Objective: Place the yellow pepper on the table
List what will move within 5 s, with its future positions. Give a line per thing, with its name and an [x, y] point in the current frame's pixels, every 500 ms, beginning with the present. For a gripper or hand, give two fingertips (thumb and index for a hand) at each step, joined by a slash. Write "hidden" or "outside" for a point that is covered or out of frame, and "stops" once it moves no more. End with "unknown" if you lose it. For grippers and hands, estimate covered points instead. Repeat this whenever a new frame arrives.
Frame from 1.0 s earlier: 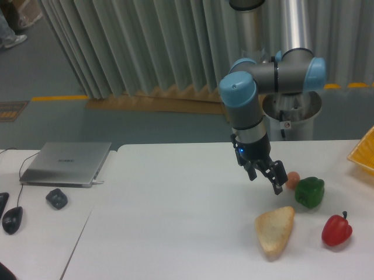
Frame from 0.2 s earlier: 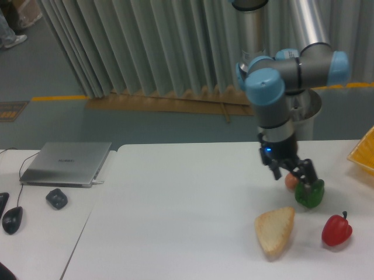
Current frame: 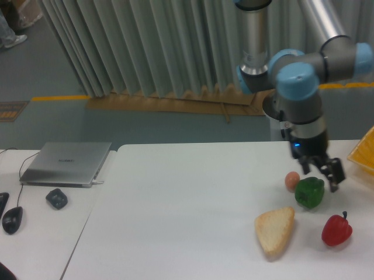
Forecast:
gripper: [331, 194]/[306, 177] outside/[357, 169] outside outside outside outside outside outside outside outside outside

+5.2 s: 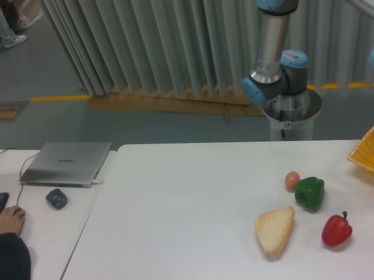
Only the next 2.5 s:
yellow pepper: hidden hidden [362, 199] [366, 195] [364, 191] [356, 187]
human hand: [1, 216]/[8, 207] [0, 217]/[7, 208] [0, 218]/[5, 209] [0, 219]/[3, 210] [0, 220]/[1, 211] outside
gripper: outside outside/[364, 183] outside/[358, 194] outside/[357, 191] outside/[354, 192] [323, 187]/[305, 164]

